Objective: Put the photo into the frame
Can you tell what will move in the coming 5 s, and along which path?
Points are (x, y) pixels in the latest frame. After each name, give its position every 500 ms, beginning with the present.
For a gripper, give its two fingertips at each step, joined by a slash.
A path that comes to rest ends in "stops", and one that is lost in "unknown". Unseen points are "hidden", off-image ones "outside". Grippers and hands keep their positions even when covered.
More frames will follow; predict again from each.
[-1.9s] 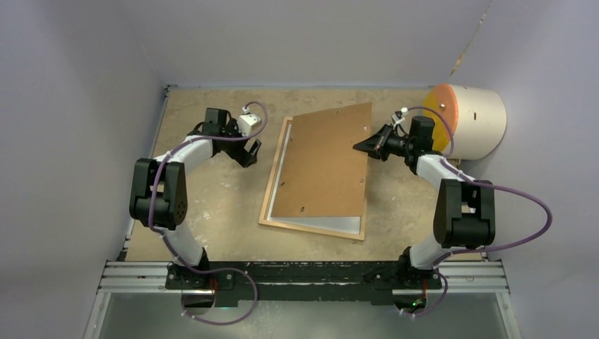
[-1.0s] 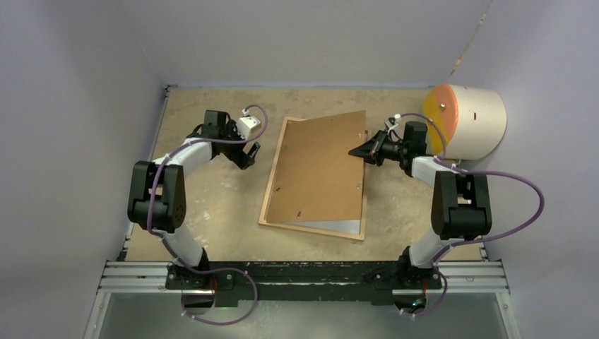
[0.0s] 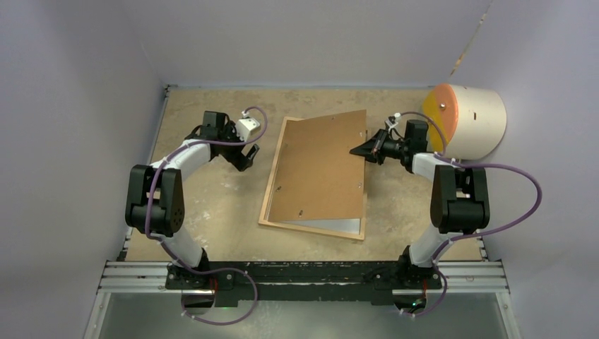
brown backing board: (320, 169) (321, 168) (319, 169) (311, 172) (303, 175) stops
wooden picture frame: (318, 176) (318, 176) (318, 176) (311, 177) (304, 177) stops
white photo sheet: (318, 176) (318, 176) (318, 176) (311, 177) (304, 177) (303, 176) hidden hidden hidden hidden hidden
robot's left gripper: (235, 147)/(252, 164) (235, 149)/(251, 165) (235, 149)/(251, 165) (233, 153)/(249, 170) (229, 151)/(246, 168) (229, 150)/(246, 167) (229, 150)/(246, 167) (228, 152)/(245, 168) (241, 162)/(253, 172) (246, 169)/(254, 176) (246, 172)/(252, 176)
robot's right gripper: (351, 151)/(351, 151) (351, 151)/(351, 151) (348, 153)/(348, 153) (335, 156)/(335, 157) (324, 153)/(339, 165) (321, 158)/(341, 167) (319, 161)/(344, 163) (319, 153)/(345, 154) (287, 177)/(302, 178) (265, 193)/(272, 193) (258, 195)/(265, 195)

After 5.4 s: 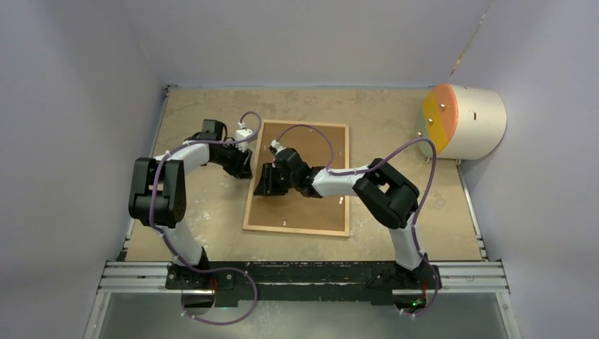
robot's left gripper: (247, 172)/(252, 176) (247, 172)/(252, 176) (248, 172)/(252, 176) (249, 173)/(252, 176) (248, 173)/(251, 175) (247, 176)/(248, 177) (247, 177)/(248, 177) (247, 177)/(248, 178) (248, 178)/(248, 179) (248, 178)/(248, 179) (244, 160)/(250, 163)
robot's right gripper: (255, 193)/(262, 193) (254, 192)/(259, 192) (251, 191)/(256, 191) (250, 191)/(254, 191) (248, 192)/(252, 192) (252, 190)/(255, 190) (249, 195)/(252, 195) (254, 187)/(257, 187) (251, 191)/(254, 191) (249, 192)/(252, 191) (263, 165)/(271, 167)

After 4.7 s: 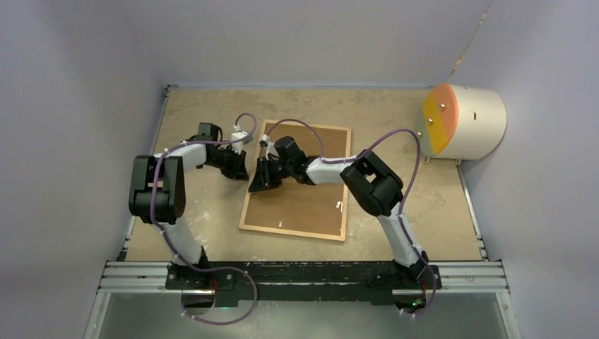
robot's left gripper: (247, 177)/(248, 178) (247, 160)/(252, 162) (251, 163)/(253, 164) (251, 164)/(253, 164) (252, 164)/(253, 164) (252, 164)/(253, 164) (252, 164)/(253, 164) (252, 164)/(253, 165) (252, 164)/(253, 165) (251, 164)/(253, 165) (246, 167)/(248, 167)
robot's right gripper: (250, 189)/(254, 189) (271, 148)/(279, 150) (263, 149)/(270, 151) (262, 147)/(268, 149) (259, 147)/(265, 149) (258, 147)/(263, 149) (257, 148)/(261, 150) (260, 150)/(266, 152) (259, 146)/(264, 148) (258, 146)/(263, 147) (258, 142)/(269, 148)

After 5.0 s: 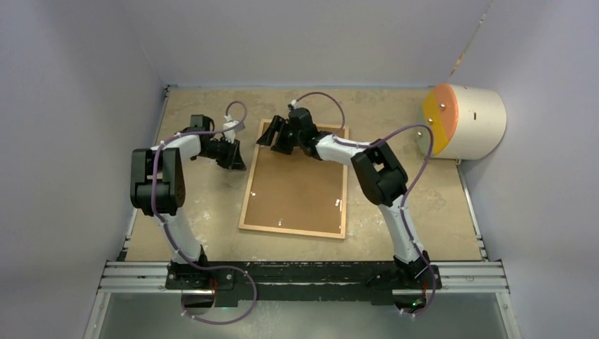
brown backing board: (299, 177) (299, 177) (298, 177) (295, 184) (295, 185) (295, 185) (296, 188) stops
wooden picture frame: (299, 177) (299, 177) (298, 177) (295, 184) (295, 185) (295, 185) (296, 188) stops
robot's left gripper: (244, 167)/(246, 168) (239, 183)/(241, 186) (248, 192)/(250, 196) (256, 203)/(260, 223) (223, 138)/(234, 150) (220, 156)/(229, 163) (223, 176)/(229, 186) (224, 188)/(229, 199) (229, 187)/(231, 188) stops
robot's right gripper: (260, 141)/(272, 147) (346, 122)/(364, 135) (318, 127)/(336, 137) (273, 126)/(293, 129) (327, 127)/(349, 136) (344, 193)/(366, 203) (339, 183)/(360, 192) (333, 156)/(354, 163) (273, 163)/(289, 166) (239, 175)/(252, 176) (233, 178)/(244, 180)

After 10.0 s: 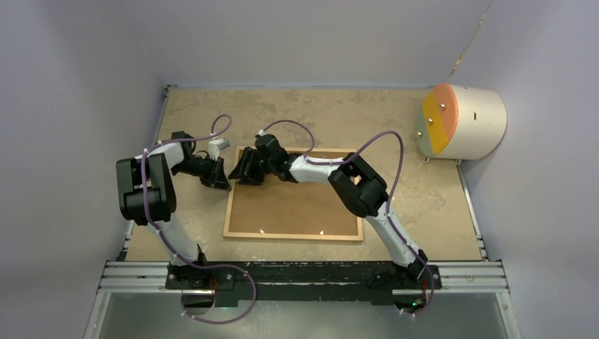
brown backing board: (295, 192) (295, 192) (295, 192) (295, 192) (293, 187) (283, 174) (283, 173) (283, 173) (293, 180) stops
wooden picture frame: (295, 192) (295, 192) (295, 192) (295, 192) (293, 187) (283, 174) (283, 173) (283, 173) (293, 180) stops
robot's left gripper: (230, 188)/(231, 188) (230, 188)/(231, 188) (228, 188)/(229, 188) (220, 195)/(222, 197) (227, 201)/(230, 204) (229, 206)/(234, 217) (201, 146)/(208, 152) (208, 162)/(212, 166) (232, 193)/(233, 197) (230, 191)/(233, 195) (235, 196)/(236, 198)
robot's right gripper: (230, 179)/(239, 183) (230, 178)/(238, 182) (250, 171)/(267, 179) (353, 150)/(371, 164) (333, 149)/(351, 161) (298, 116)/(318, 123) (323, 146)/(345, 155) (322, 190)/(340, 201) (327, 162)/(345, 174) (296, 161)/(314, 166) (252, 199)/(267, 201)

